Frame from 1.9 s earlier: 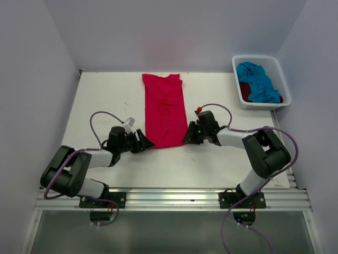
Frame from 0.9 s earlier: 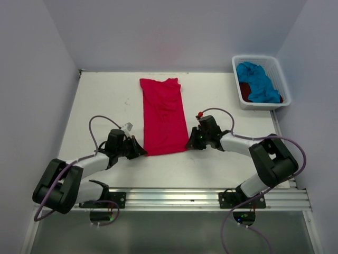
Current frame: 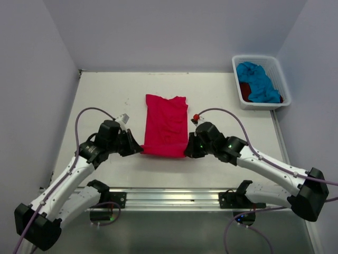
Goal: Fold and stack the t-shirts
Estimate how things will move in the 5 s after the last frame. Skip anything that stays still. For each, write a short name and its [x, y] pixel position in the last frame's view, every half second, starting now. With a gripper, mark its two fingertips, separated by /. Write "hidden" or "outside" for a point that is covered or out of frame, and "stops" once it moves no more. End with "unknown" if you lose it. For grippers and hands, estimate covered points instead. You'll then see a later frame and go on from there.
red t-shirt: [166, 127] [166, 122] [167, 114] [168, 111] [168, 112] [168, 112] [168, 112] [167, 110] [168, 115] [167, 117] [167, 117]
robot's left gripper: [142, 150]/[142, 150] [147, 131]/[147, 131] [146, 94]/[153, 91] [139, 86]/[152, 81] [154, 92]/[154, 92] [161, 96]/[161, 96] [162, 99]/[162, 99] [163, 96]/[163, 96] [155, 106]/[155, 106] [147, 108]/[155, 107] [135, 137]/[148, 135]
robot's right gripper: [185, 153]/[186, 153] [181, 127]/[182, 126] [173, 92]/[182, 91] [181, 101]/[195, 100] [187, 105]/[187, 105] [178, 96]/[178, 96] [181, 99]/[181, 99] [183, 105]/[183, 105] [187, 108]/[187, 108] [180, 109]/[180, 109] [172, 114]/[172, 114]

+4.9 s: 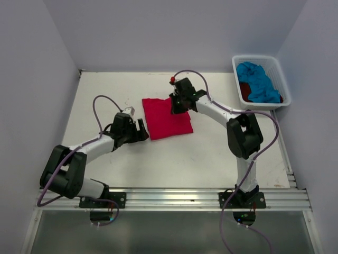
red t-shirt: [167, 117] [167, 117] [172, 117] [177, 119] [162, 110] [135, 99] [105, 95] [97, 94] [101, 92] [98, 90] [97, 90]
robot's left gripper: [135, 137]/[148, 135] [140, 125]/[149, 121] [155, 115]/[163, 111] [162, 119]/[162, 119] [147, 108]/[147, 108] [112, 94]/[112, 94] [91, 98]/[91, 98] [79, 97]/[79, 97] [85, 92]/[85, 92] [79, 83]/[84, 81] [81, 74]/[82, 74]
robot's right gripper: [172, 113]/[172, 113] [172, 115]/[172, 115] [173, 118]/[173, 118] [173, 119]/[173, 119] [179, 119]/[179, 119] [184, 121]/[184, 121] [188, 126]/[188, 126] [188, 131]/[188, 131] stops

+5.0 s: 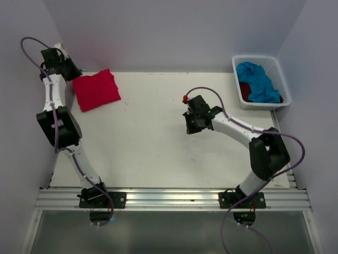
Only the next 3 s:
red t-shirt: [97, 91] [97, 91] [96, 91] [89, 93] stops
robot's left gripper: [81, 74]/[82, 74] [101, 89]/[101, 89] [100, 101]/[100, 101] [85, 105]/[85, 105] [89, 101]/[89, 101] [104, 68]/[120, 65] [152, 130]/[166, 136]
robot's right gripper: [188, 132]/[188, 132] [189, 136]/[189, 136] [189, 136]/[189, 136] [189, 136]/[189, 136] [189, 137]/[189, 137] [187, 138]/[193, 137] [184, 134]/[200, 129]

